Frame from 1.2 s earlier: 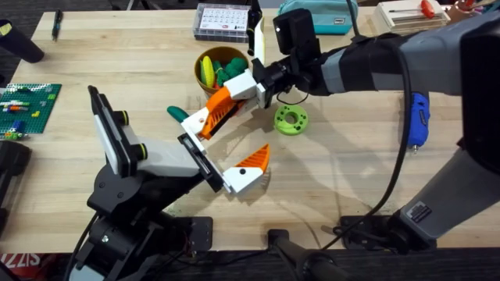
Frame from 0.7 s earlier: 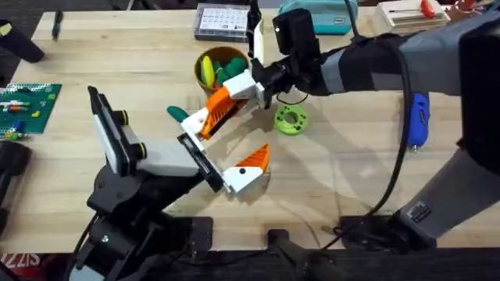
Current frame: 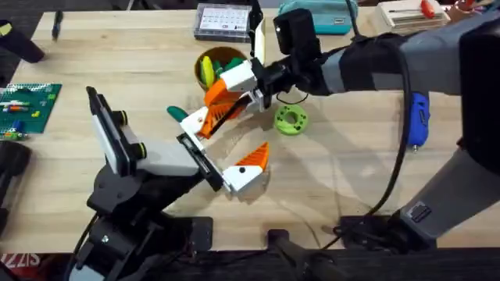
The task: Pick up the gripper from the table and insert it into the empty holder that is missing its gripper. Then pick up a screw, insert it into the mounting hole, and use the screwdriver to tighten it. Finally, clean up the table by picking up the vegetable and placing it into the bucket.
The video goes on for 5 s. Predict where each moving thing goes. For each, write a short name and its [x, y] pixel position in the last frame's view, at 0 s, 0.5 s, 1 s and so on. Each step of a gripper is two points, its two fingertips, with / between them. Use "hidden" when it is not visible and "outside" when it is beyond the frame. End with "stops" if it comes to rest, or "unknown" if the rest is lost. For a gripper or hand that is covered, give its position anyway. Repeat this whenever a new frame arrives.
orange gripper finger with black pad: [217, 118] [217, 118] [217, 117] [217, 117] [216, 116] [215, 116] [204, 112] [203, 111] [203, 111] [205, 113] [206, 115]
left gripper: [236, 103]/[268, 141] [236, 103]/[268, 141] [236, 102]/[268, 141] [236, 102]/[268, 141] [235, 101]/[267, 140] [234, 101]/[266, 139] [221, 98]/[255, 124] [219, 97]/[254, 122] [220, 97]/[255, 123] [222, 100]/[257, 126] [223, 102]/[259, 128]
right gripper: [205, 105]/[221, 121] [207, 108]/[221, 120] [209, 110]/[220, 120] [210, 112]/[219, 119] [209, 112]/[219, 119] [208, 112]/[218, 119] [193, 107]/[203, 114] [192, 106]/[202, 113] [192, 107]/[202, 114] [194, 108]/[204, 116] [194, 105]/[207, 119]

